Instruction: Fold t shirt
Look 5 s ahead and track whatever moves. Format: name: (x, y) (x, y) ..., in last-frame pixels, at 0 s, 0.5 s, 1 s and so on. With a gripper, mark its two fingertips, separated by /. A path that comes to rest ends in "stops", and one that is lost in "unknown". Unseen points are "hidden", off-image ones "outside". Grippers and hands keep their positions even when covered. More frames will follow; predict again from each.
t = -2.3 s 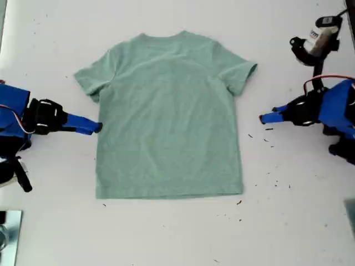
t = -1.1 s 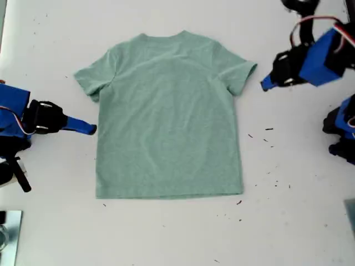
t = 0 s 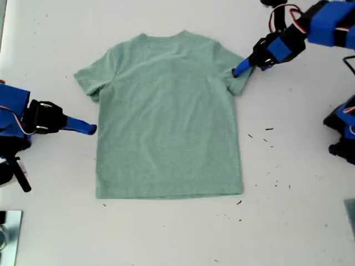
mint green t-shirt: (168, 114) (171, 113) (175, 112) (179, 111) (179, 111) (179, 111) (179, 111) (177, 111) (173, 109) (170, 107) (173, 111)
robot's left gripper: (93, 134)/(93, 134) (93, 134)/(93, 134) (93, 134)/(93, 134) (93, 134)/(93, 134) (93, 134)/(93, 134) (93, 133)/(93, 133) (88, 117)/(88, 117) (94, 57)/(111, 54) (106, 67)/(127, 64) (107, 57)/(108, 57) (144, 46)/(145, 46)
robot's right gripper: (261, 61)/(241, 64) (267, 51)/(266, 51) (217, 46)/(217, 47) (182, 75)/(165, 79) (233, 75)/(223, 78) (277, 114)/(276, 114) stops

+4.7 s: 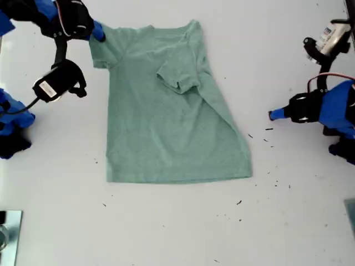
mint green t-shirt: (169, 107) (175, 113) (177, 115) stops
robot's left gripper: (107, 38)/(108, 38) (170, 64)/(171, 64) (170, 60)/(188, 59) (105, 69)/(105, 68) (95, 124)/(95, 124) (95, 124)/(95, 124) (95, 125)/(95, 125) stops
robot's right gripper: (276, 115)/(274, 115) (276, 115)/(274, 115) (276, 115)/(274, 115) (276, 115)/(274, 115) (275, 117)/(274, 118) (265, 134)/(245, 143) (259, 150)/(238, 159) (253, 158)/(252, 159) (250, 150)/(250, 151) (207, 155)/(206, 156) (198, 156)/(180, 165)

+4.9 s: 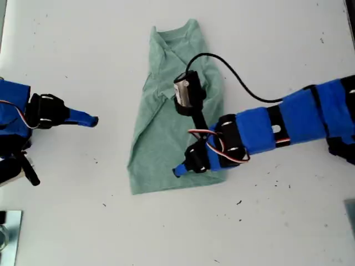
mint green t-shirt: (179, 114) (179, 114) (179, 114) (179, 114) (179, 114) (178, 114) (170, 117) (162, 117) (166, 116) (169, 114) (171, 113)
robot's left gripper: (95, 127)/(95, 127) (95, 127)/(95, 127) (95, 128)/(95, 128) (80, 144)/(80, 144) (99, 156)/(126, 157) (118, 164)/(141, 167) (123, 167)/(123, 167) (126, 159)/(126, 159) (177, 172)/(183, 174) (149, 126)/(168, 127) (95, 142)/(104, 139)
robot's right gripper: (198, 157)/(180, 166) (231, 136)/(218, 142) (278, 126)/(277, 127) (276, 124)/(275, 124) stops

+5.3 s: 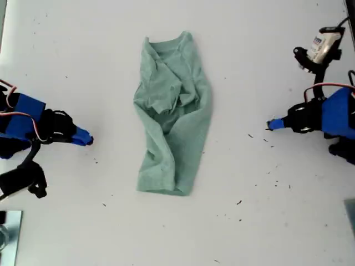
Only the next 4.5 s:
mint green t-shirt: (171, 113) (171, 113) (171, 113) (171, 113) (171, 111) (169, 105) (168, 100) stops
robot's left gripper: (89, 143)/(90, 143) (122, 156)/(143, 159) (139, 169)/(163, 176) (145, 176)/(155, 179) (158, 198)/(159, 198) (169, 189)/(169, 189) (164, 106)/(180, 109) (102, 62)/(112, 57) (96, 123)/(99, 120) (94, 135)/(98, 135)
robot's right gripper: (275, 125)/(273, 125) (241, 138)/(221, 147) (205, 163)/(184, 171) (194, 175)/(177, 182) (195, 187)/(193, 188) (193, 164)/(191, 165) (189, 86)/(172, 90) (256, 51)/(245, 48) (271, 106)/(262, 105) (275, 109)/(267, 112)

